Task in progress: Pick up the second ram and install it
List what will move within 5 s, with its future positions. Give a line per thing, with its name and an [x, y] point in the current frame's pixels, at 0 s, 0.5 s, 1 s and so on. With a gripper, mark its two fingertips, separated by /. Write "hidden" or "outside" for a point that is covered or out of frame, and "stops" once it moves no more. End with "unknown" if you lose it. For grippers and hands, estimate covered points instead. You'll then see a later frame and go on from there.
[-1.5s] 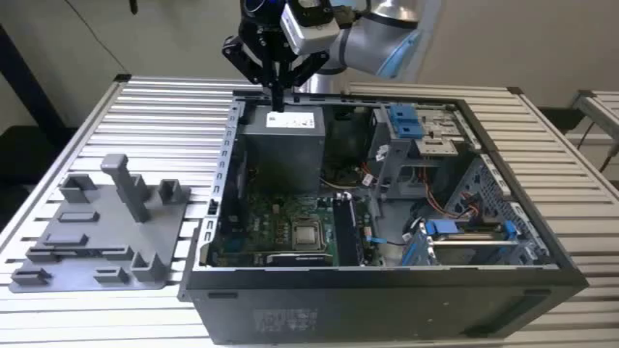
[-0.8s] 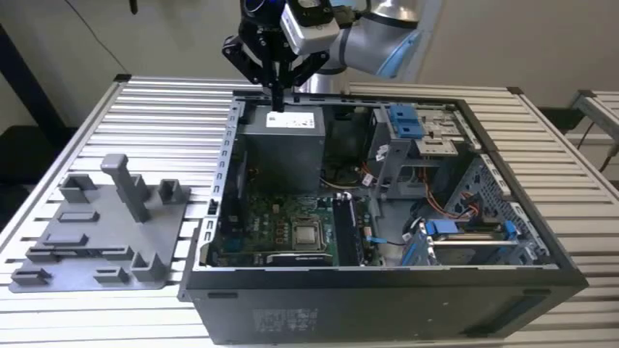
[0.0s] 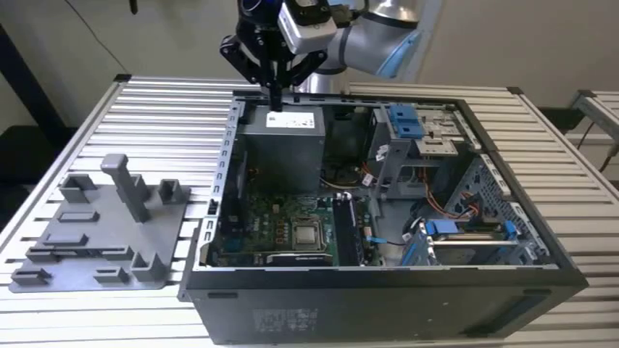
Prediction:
gripper: [276, 107]/[276, 107] [269, 107]/[269, 107] [261, 107]/[260, 107] [253, 107]/[253, 107] [245, 107]/[244, 107] [238, 107]/[237, 107] [231, 107]/[231, 107] [225, 107]/[225, 107] [220, 107]/[219, 107] [214, 107]/[213, 107] [207, 107]/[207, 107]

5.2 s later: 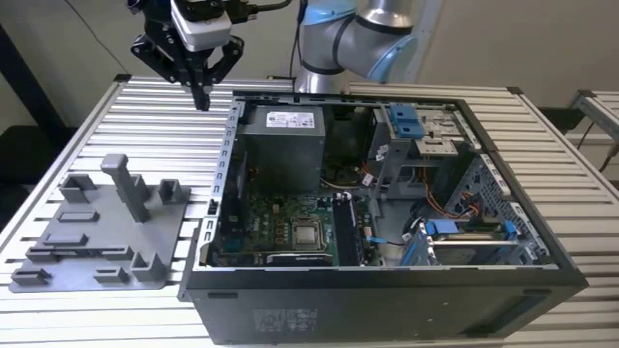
gripper: [203, 107]/[203, 107] [193, 107]/[193, 107] [183, 107]/[183, 107] [173, 107]/[173, 107] [164, 107]/[163, 107] [154, 107]/[154, 107] [145, 107]/[145, 107] [136, 107]/[136, 107] [128, 107]/[128, 107] [119, 107]/[119, 107] [109, 108]/[109, 108]

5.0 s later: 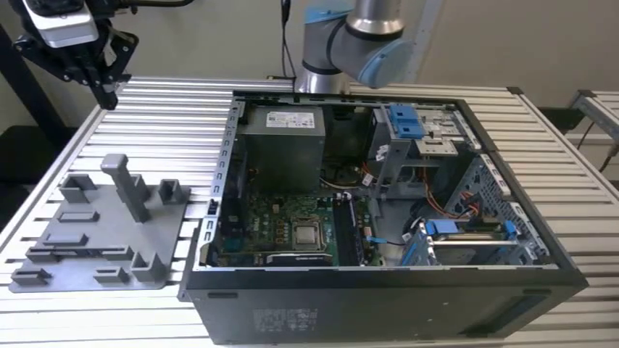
gripper: [109, 108]/[109, 108] [99, 108]/[98, 108] [89, 108]/[88, 108] [78, 108]/[77, 108] [67, 108]/[67, 108] [61, 108]/[61, 108] [61, 108]/[60, 108] [58, 114]/[57, 114] [52, 123]/[51, 123] [48, 131]/[47, 131] [45, 142]/[44, 142]

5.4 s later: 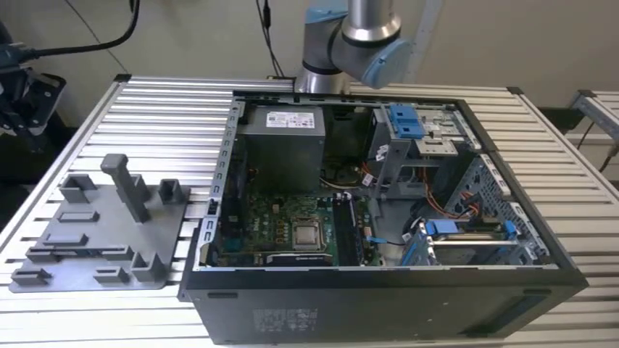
gripper: [42, 151]/[41, 151] [37, 161]/[37, 161] [36, 162]/[36, 162] stops

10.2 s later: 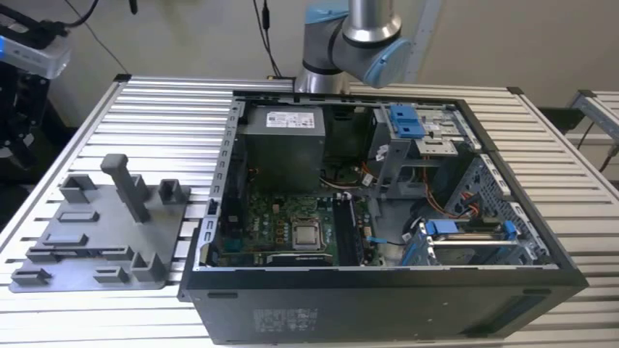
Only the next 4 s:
gripper: [28, 168]/[27, 168] [30, 168]/[30, 169] [31, 169]/[31, 169] [31, 169]/[30, 170] [31, 170]/[30, 170] [31, 170]/[30, 170] [33, 168]/[29, 172] [39, 162]/[22, 178] [40, 160]/[20, 179]

